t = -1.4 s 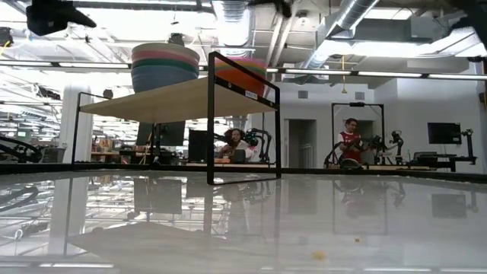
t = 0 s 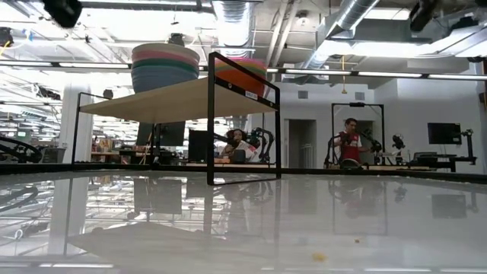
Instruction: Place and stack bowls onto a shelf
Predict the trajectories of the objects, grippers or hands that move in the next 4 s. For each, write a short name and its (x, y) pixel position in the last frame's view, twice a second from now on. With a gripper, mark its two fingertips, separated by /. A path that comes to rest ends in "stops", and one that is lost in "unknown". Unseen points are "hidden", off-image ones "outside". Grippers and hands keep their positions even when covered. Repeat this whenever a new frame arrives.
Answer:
robot's left gripper: outside (87, 21)/outside (102, 58)/(76, 33) (108, 60)/(87, 36) stops
robot's right gripper: outside outside/(399, 8) (407, 9)/(396, 22) (404, 36)/(394, 47) (406, 74)/(396, 82) stops

